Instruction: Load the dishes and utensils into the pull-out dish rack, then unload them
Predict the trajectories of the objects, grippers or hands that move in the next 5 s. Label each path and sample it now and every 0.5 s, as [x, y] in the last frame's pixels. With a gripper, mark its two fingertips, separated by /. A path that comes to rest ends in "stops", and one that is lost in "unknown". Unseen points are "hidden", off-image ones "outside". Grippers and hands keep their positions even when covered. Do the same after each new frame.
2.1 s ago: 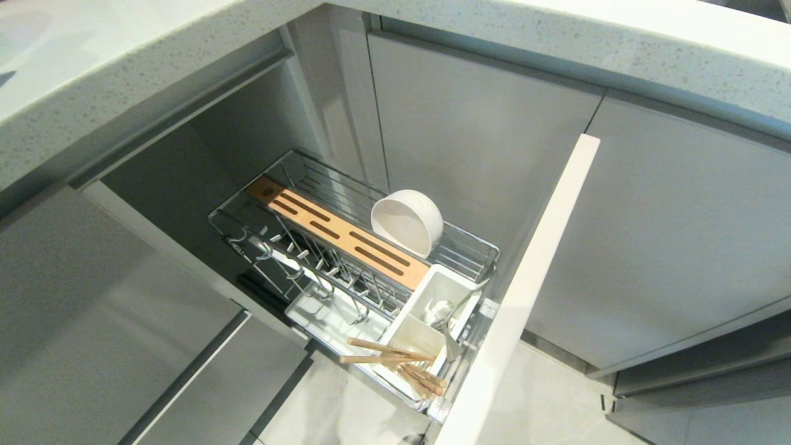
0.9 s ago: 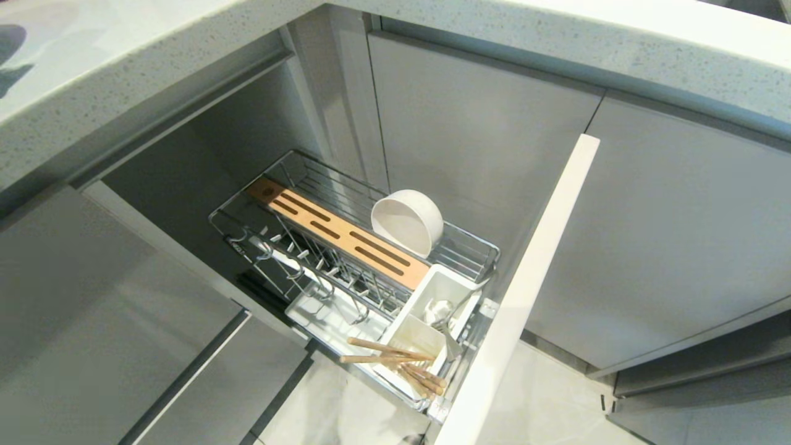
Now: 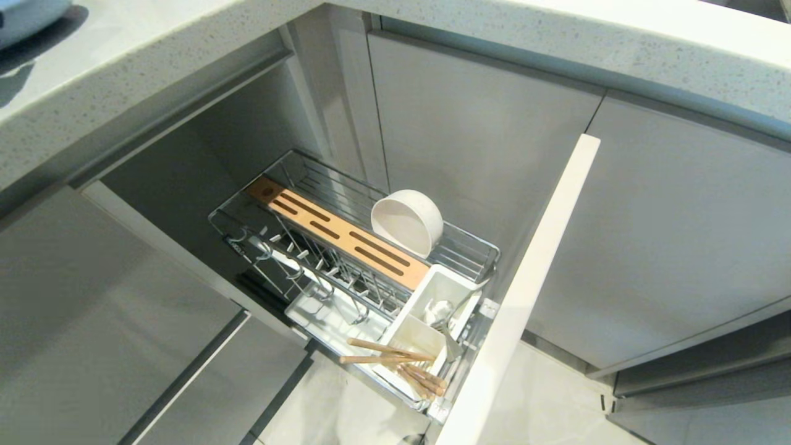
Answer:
robot's left gripper: outside/[7, 23] outside outside outside [211, 46]/[212, 44] [338, 158]/[339, 157] [374, 211]/[391, 200] [387, 235]/[429, 206] [393, 233]/[441, 200] [403, 227]/[453, 195] [413, 219]/[444, 200]

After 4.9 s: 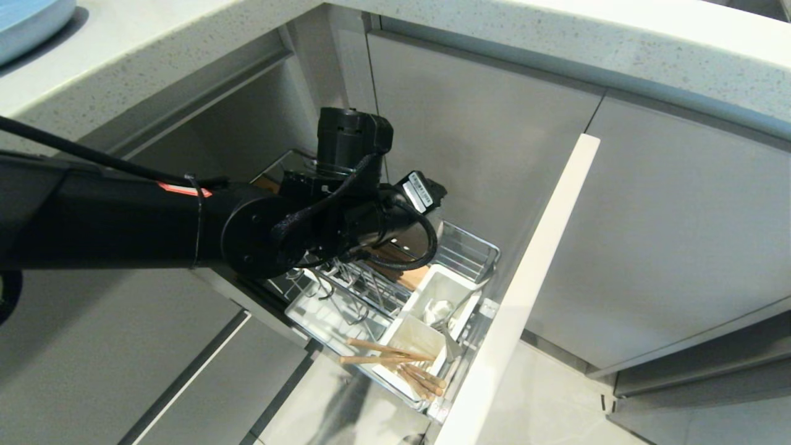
white bowl: [407, 224] [400, 219] [394, 214] [376, 188] [327, 132] [194, 56] [80, 12] hidden hidden hidden hidden
blue plate: [31, 26] [31, 26] [31, 26] [31, 26] [31, 26] hidden [31, 26] [31, 26] [31, 26] [25, 22] [15, 16]
robot's left gripper: [409, 222]/[449, 198] [428, 208]/[429, 208] [429, 206]/[430, 205] [412, 167]/[413, 166] [377, 104]/[378, 102] outside outside outside outside outside outside

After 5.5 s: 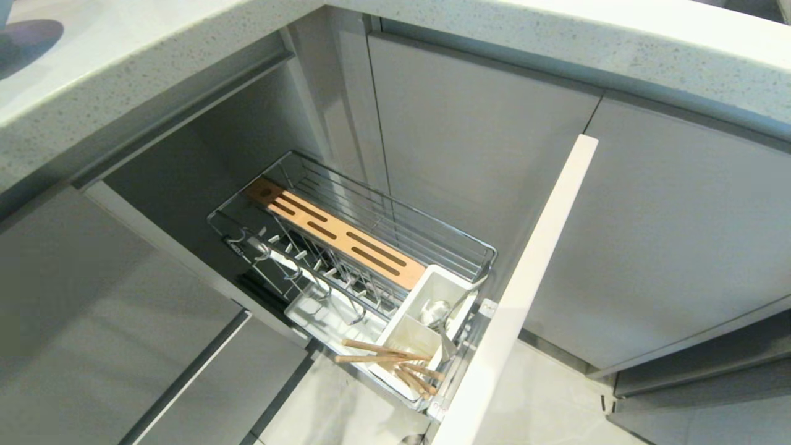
blue plate: [4, 10] [27, 25] stops
robot's left gripper: outside outside outside/[7, 26] outside outside outside outside [225, 161]/[226, 160] [287, 278]/[289, 278] [301, 343]/[337, 341] [317, 345]/[381, 340]

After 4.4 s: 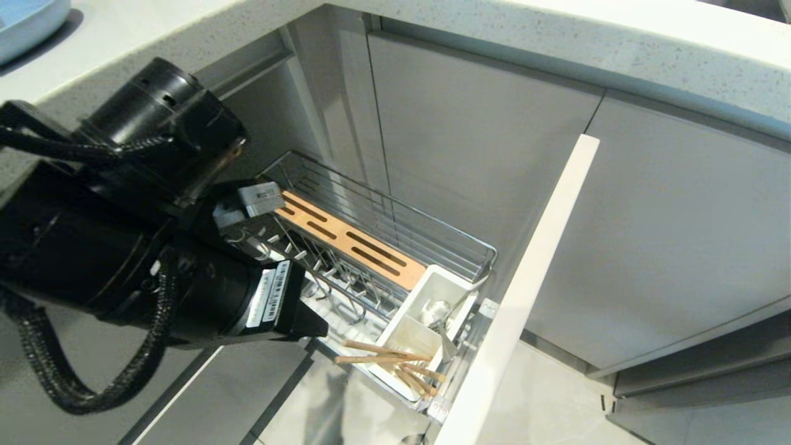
wooden chopstick: [387, 351] [387, 351] [387, 351] [386, 352] [386, 354] [384, 355] [378, 349] [365, 332] [332, 299] [270, 224] [176, 77]
robot's left gripper: [300, 339]/[324, 338] [313, 344]/[373, 340] [334, 350]/[403, 345] [336, 357]/[410, 353] [359, 356]/[384, 355] [371, 357]/[377, 357] [365, 352]/[371, 352] [322, 334]/[329, 334] [268, 304]/[275, 303] [195, 240]/[199, 237] [41, 61]/[37, 50]

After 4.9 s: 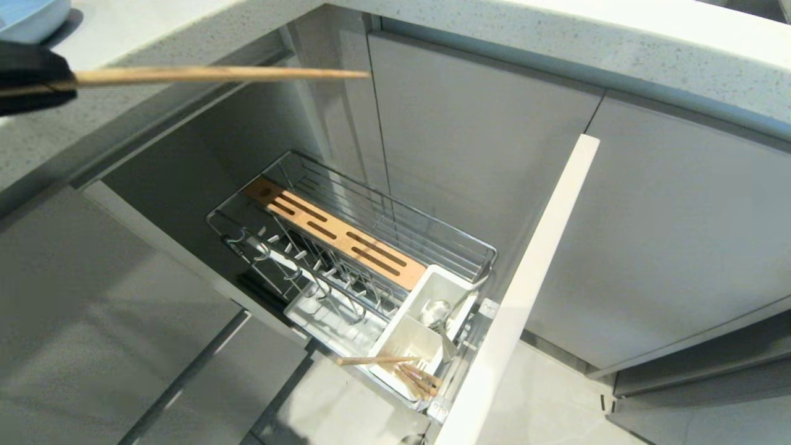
robot's left gripper: [67, 90]/[64, 80] outside outside outside outside outside outside outside outside outside outside

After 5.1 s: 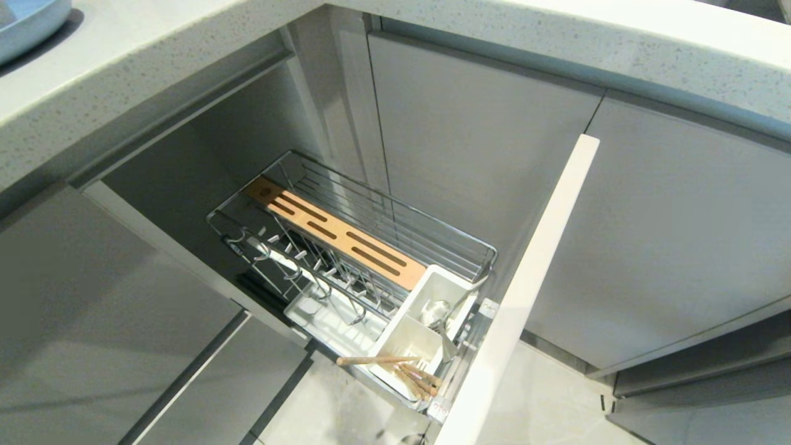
robot's left gripper: outside outside outside outside outside outside outside [206, 77]/[206, 76] [330, 228]/[331, 228] [338, 332]/[339, 332] [315, 355]/[317, 355]

